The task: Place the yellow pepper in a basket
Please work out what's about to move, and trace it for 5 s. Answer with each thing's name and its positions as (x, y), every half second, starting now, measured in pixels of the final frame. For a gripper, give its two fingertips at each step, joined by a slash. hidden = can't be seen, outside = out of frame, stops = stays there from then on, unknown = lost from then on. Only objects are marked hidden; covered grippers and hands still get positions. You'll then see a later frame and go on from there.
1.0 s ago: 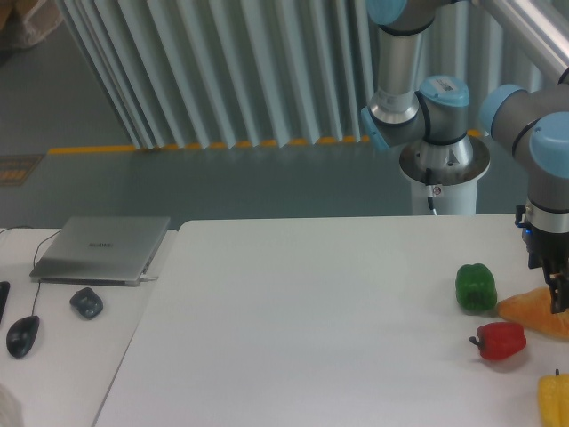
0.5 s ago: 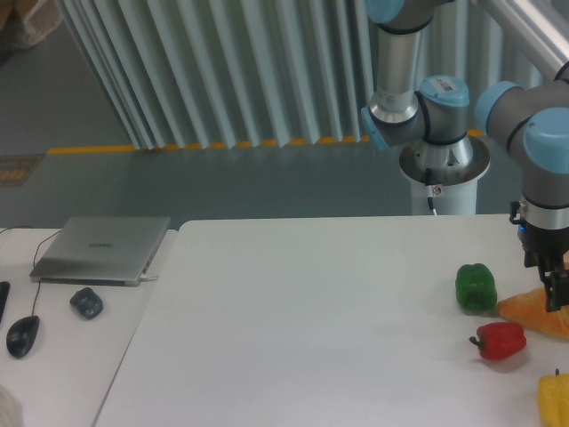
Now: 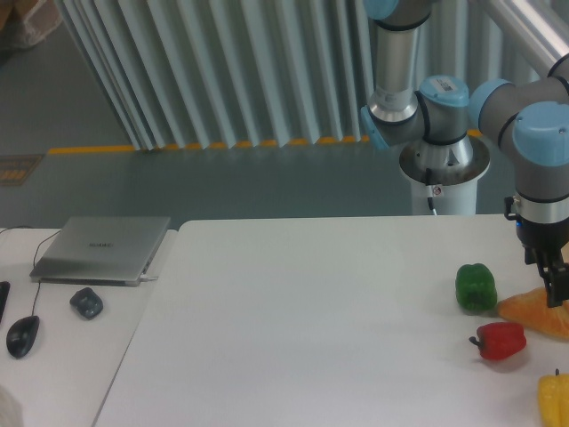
gripper: (554, 304)/(532, 264) (551, 315)/(515, 280) (565, 327)/(505, 310) outside/(508, 336) outside/(508, 354) outside/(517, 368) outside/(537, 383) outside/(548, 392) outside/(548, 391) outside/(546, 388) outside/(549, 401)

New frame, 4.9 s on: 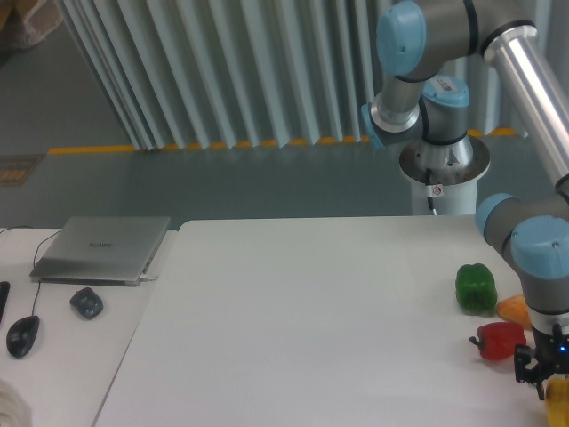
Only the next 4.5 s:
yellow pepper: (565, 405) (566, 406) (566, 395) (567, 338) hidden hidden hidden hidden hidden hidden
gripper: outside/(548, 396) outside/(551, 406) outside (567, 341)/(546, 340) outside outside outside outside (564, 284)/(537, 250) (561, 292)/(535, 256)

